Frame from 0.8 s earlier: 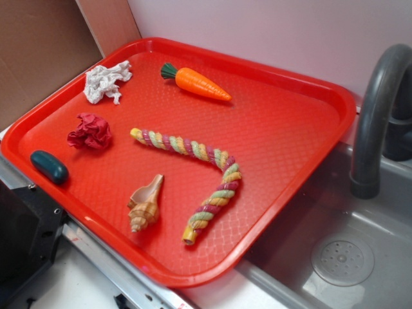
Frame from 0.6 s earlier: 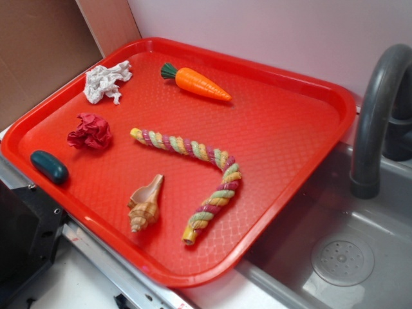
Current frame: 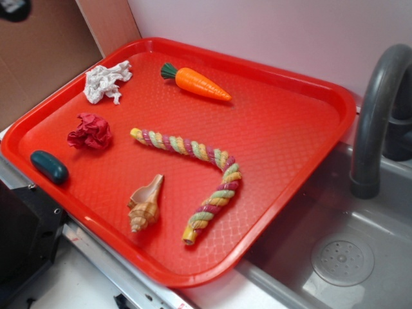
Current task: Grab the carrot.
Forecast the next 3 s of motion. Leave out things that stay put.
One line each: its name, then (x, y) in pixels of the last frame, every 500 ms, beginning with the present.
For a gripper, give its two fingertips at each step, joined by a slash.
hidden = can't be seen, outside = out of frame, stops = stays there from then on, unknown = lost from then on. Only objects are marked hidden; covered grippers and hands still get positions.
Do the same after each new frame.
orange toy carrot: (195, 82) (195, 82) (195, 82) (195, 82) (194, 83) (184, 85) (158, 87)
robot's right gripper: (3, 5)/(33, 11) (78, 43)/(129, 37) (150, 56)/(201, 41) (168, 69)/(212, 53) (174, 94)/(214, 79) (179, 93)/(209, 84) (136, 76)/(167, 80)

